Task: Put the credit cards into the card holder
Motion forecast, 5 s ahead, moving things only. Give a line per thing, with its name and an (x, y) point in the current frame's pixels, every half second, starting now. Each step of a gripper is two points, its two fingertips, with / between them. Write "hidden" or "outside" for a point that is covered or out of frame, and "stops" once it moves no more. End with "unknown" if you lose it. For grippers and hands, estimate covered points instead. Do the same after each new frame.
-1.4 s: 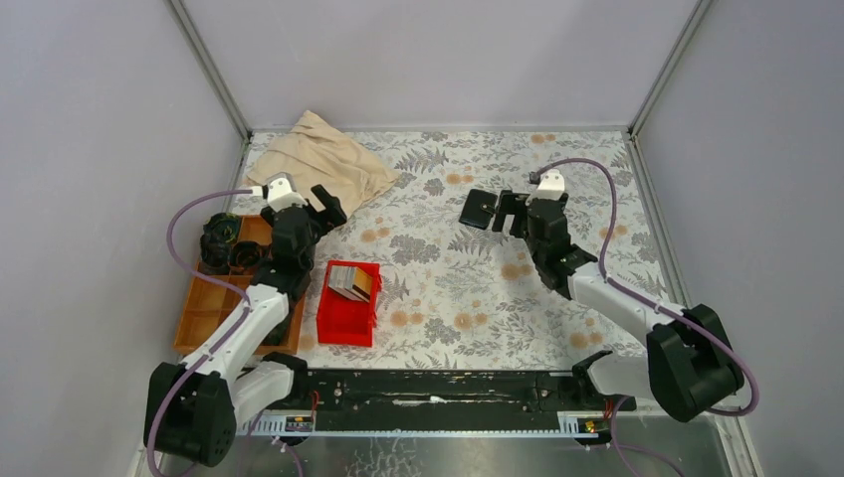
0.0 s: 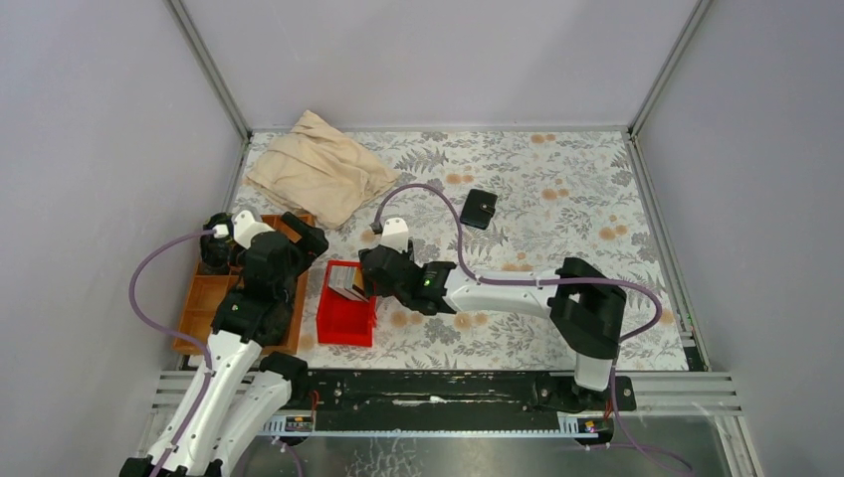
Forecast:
red plastic bin of cards: (348, 303) (356, 293) (364, 283) (372, 273) (377, 237) (377, 229) stops
yellow credit card: (363, 282) hidden hidden hidden (387, 219) (386, 211) stops
robot's left gripper: (294, 253)/(321, 231) (295, 260)/(321, 238) (296, 264)/(321, 241) (299, 267)/(323, 244) (307, 269)/(330, 247) (308, 266)/(331, 243) (311, 266)/(334, 244) (315, 267)/(339, 246) stops
robot's right gripper: (367, 277)/(392, 271) (370, 284)/(382, 281) (373, 276)/(376, 276) (390, 250)/(393, 250) (400, 214)/(403, 214) (394, 214)/(415, 215) (444, 204)/(464, 210) (475, 210)/(494, 218) (477, 198)/(495, 205) (483, 198)/(501, 205) (486, 194)/(504, 202)

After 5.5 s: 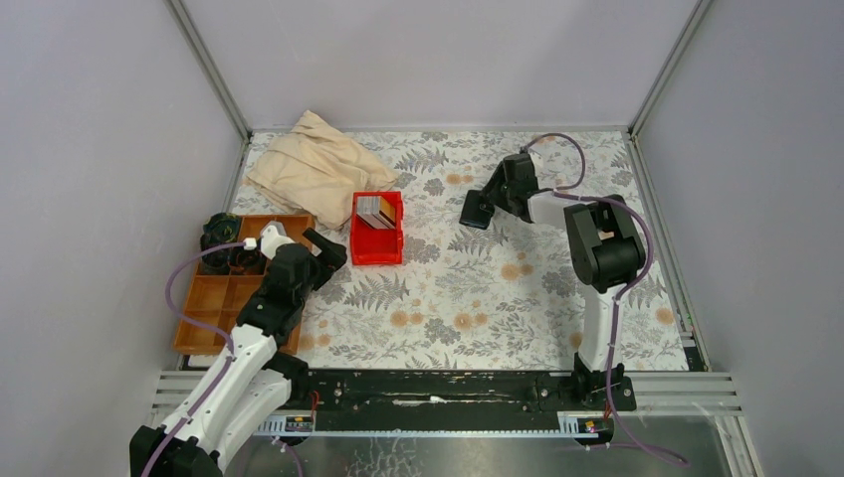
black card holder: (477, 208) (472, 212) (467, 221) (463, 249) (460, 279) (456, 288) (455, 291) (454, 292) stops
robot's left gripper: (320, 267)/(343, 246) (321, 268)/(344, 248) (329, 268)/(353, 251) (373, 274)/(398, 267) (413, 291)/(437, 290) (429, 294)/(451, 294) (433, 297)/(450, 296) (440, 296)/(451, 295) (440, 302)/(448, 302) (440, 303)/(449, 302) (436, 301)/(437, 301)
robot's right gripper: (483, 192)/(496, 199) (486, 200)/(489, 202) (484, 209)/(484, 209) (479, 233)/(479, 233) (476, 264)/(476, 264) (470, 273)/(470, 273) (469, 274)/(469, 274) (468, 274)/(468, 274) (464, 275)/(464, 275) (460, 275)/(460, 275) (457, 277)/(457, 277)

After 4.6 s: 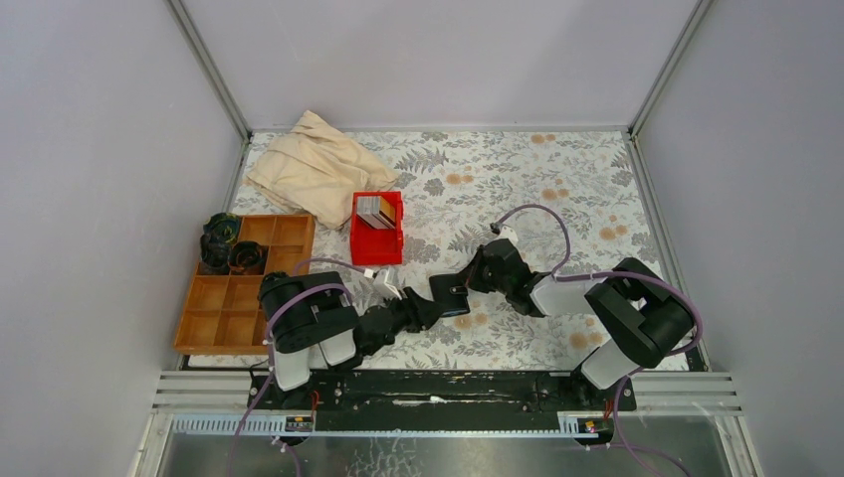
robot's right gripper: (459, 276)/(459, 276) (457, 277)/(457, 277) (460, 282)/(471, 283) (462, 284)/(474, 284) (455, 284)/(468, 283) (451, 290)/(465, 288) (452, 294)/(465, 291) (450, 298)/(471, 292) (449, 296)/(470, 289) (448, 292)/(467, 287) (450, 291)/(456, 290)

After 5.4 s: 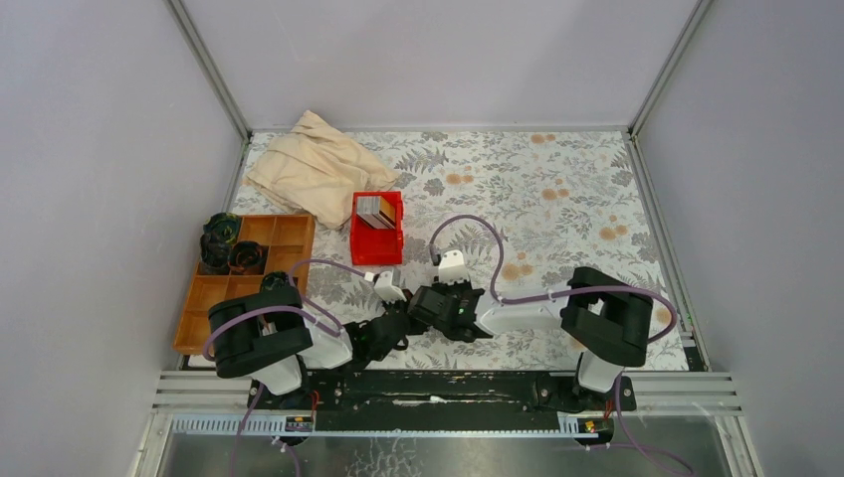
black card holder: hidden (455, 300) (465, 310) (467, 309) (465, 307) (463, 305) (460, 302) (454, 293) (449, 280) (446, 269) (446, 267)
robot's left gripper: (437, 305)/(437, 305) (429, 306)/(436, 305) (423, 290)/(438, 287) (437, 322)/(441, 322) (443, 327)/(445, 328) (446, 320)/(449, 320) (442, 311)/(445, 311) (434, 298)/(437, 298) (430, 285)/(433, 284) (428, 276)/(431, 275) (417, 280)/(428, 278)
robot's right gripper: (462, 292)/(462, 292) (486, 290)/(486, 290) (493, 285)/(495, 285) (481, 277)/(496, 277) (487, 303)/(487, 303) (486, 322)/(486, 322) (480, 322)/(480, 322) (474, 312)/(474, 312) (466, 298)/(466, 298) (451, 288)/(451, 288) (449, 297)/(449, 297)

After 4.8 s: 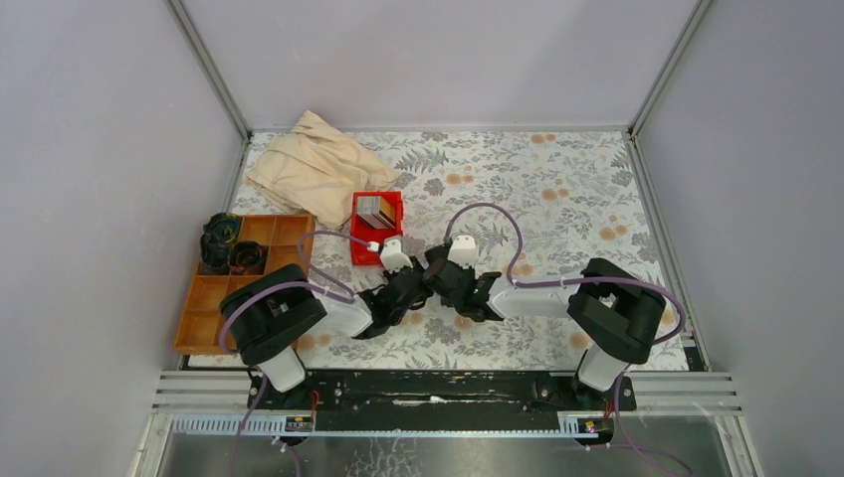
robot's left gripper: (425, 276)/(432, 274) (407, 281)/(425, 278) (380, 260)/(411, 258) (354, 258)/(383, 248) (338, 273)/(366, 258) (335, 275)/(362, 259) (333, 274)/(361, 258) (335, 268)/(360, 251) (341, 259)/(364, 243) stops
robot's right gripper: (450, 289)/(450, 289) (441, 291)/(467, 285) (411, 236)/(437, 225) (374, 214)/(409, 197) (362, 213)/(385, 205) (367, 211)/(388, 207) (367, 211)/(387, 208) (368, 210)/(386, 209) (371, 209)/(382, 208) stops

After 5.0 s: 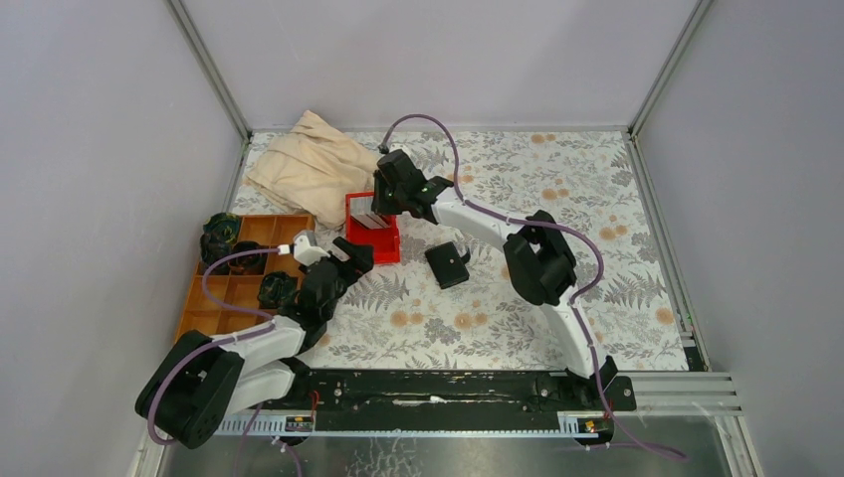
yellow credit card: hidden (381, 208) (414, 233) (446, 258) (452, 295) (446, 307) (444, 312) (445, 312) (447, 312) (447, 284) (448, 269)
robot's left gripper: (347, 259)/(369, 244) (346, 255)/(368, 240) (347, 255)/(369, 242) (386, 254)/(405, 255) (432, 279)/(441, 295) (439, 291)/(444, 307) (446, 300)/(447, 307) (448, 302)/(448, 307) (450, 304)/(450, 304) (449, 276)/(449, 276) (445, 261)/(445, 261)
robot's right gripper: (373, 208)/(376, 207) (386, 207)/(386, 207) (400, 208)/(400, 208) (455, 253)/(455, 253) (464, 292)/(464, 292) (457, 303)/(457, 303) (455, 303)/(455, 303) (458, 301)/(458, 301) (460, 297)/(460, 297) (461, 284)/(479, 278) (456, 276)/(471, 273)

